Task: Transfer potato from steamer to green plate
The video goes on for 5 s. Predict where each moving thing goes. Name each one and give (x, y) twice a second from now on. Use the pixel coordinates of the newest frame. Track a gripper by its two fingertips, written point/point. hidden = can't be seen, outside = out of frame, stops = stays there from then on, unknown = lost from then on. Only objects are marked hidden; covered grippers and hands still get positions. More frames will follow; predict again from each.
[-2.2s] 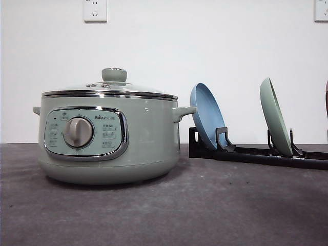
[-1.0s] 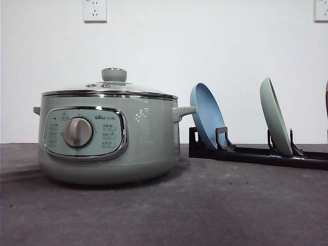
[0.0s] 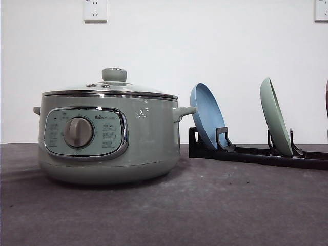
green plate: (276, 117) (276, 117) (276, 117) (276, 117) (276, 117) (276, 117) (276, 117) (276, 113) (284, 80) (305, 31) (317, 42)
right gripper: outside outside outside outside outside (250, 53)/(283, 68) (253, 80)/(274, 87) (260, 84)/(269, 83) (262, 77)/(268, 76) outside outside

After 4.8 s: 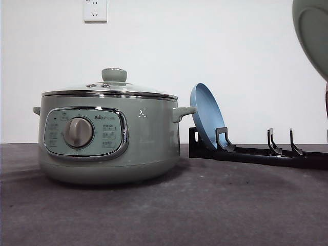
green plate: (318, 33) (316, 61) (298, 112) (281, 163) (268, 203) stops
left gripper: outside outside outside outside outside outside outside outside outside (94, 67)/(131, 56) (100, 75)/(133, 66)
right gripper: outside outside outside outside (222, 189)/(251, 175) (230, 63)/(273, 82) outside outside outside outside outside

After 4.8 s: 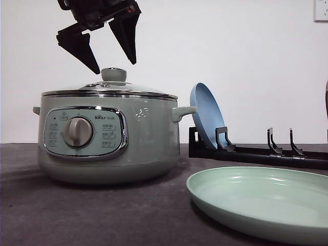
glass lid with green knob: (110, 88) (110, 88) (110, 88) (111, 81) (113, 54) (109, 43) (81, 47) (41, 51) (23, 52) stops
left gripper: (98, 74)/(134, 64) (102, 76)/(131, 71) (105, 78)/(128, 76) (106, 70)/(127, 68) (105, 39)/(128, 36) (101, 27)/(124, 24) (75, 31)/(97, 29) (36, 36)/(58, 35) (17, 37)/(40, 36) (14, 37)/(38, 36) (14, 37)/(38, 36)
right gripper: outside outside outside outside outside outside outside outside outside (133, 10)/(168, 44) (107, 58)/(138, 79)

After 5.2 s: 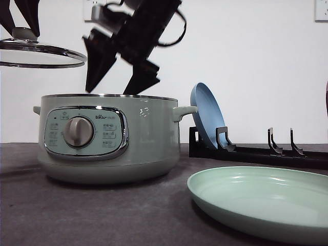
orange-brown potato: hidden hidden hidden hidden hidden hidden hidden (278, 119) (273, 174) (276, 186) (277, 186)
right gripper: (88, 92)/(117, 104) (91, 113)/(118, 121) (93, 127)/(117, 132) (98, 127)/(116, 130) (104, 113)/(125, 118) outside outside (253, 131)/(292, 120) (250, 185)/(288, 175) (252, 192)/(294, 184) outside

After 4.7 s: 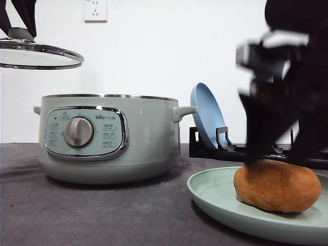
glass lid with green knob: (17, 53) (29, 52) (56, 50) (91, 46) (103, 49) (103, 63) (104, 76) (105, 80) (104, 82) (107, 84) (110, 86)
left gripper: (11, 38)/(34, 37) (22, 37)/(46, 36) (49, 34)/(73, 33) (83, 29)/(107, 28) (97, 32)/(120, 31) (98, 46)/(121, 46) (99, 59)/(123, 59) (101, 64)/(124, 64) (100, 68)/(122, 68) (102, 71)/(124, 71) (105, 75)/(126, 74)

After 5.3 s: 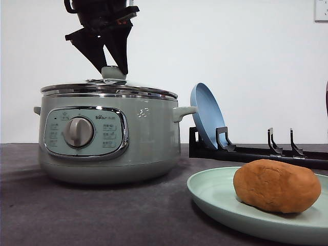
left gripper: (105, 76)/(126, 75) (104, 75)/(125, 74) (104, 75)/(125, 74) (108, 76)/(128, 75) (106, 76)/(126, 75) (102, 82)/(132, 71) (92, 47)/(124, 31) outside outside outside outside

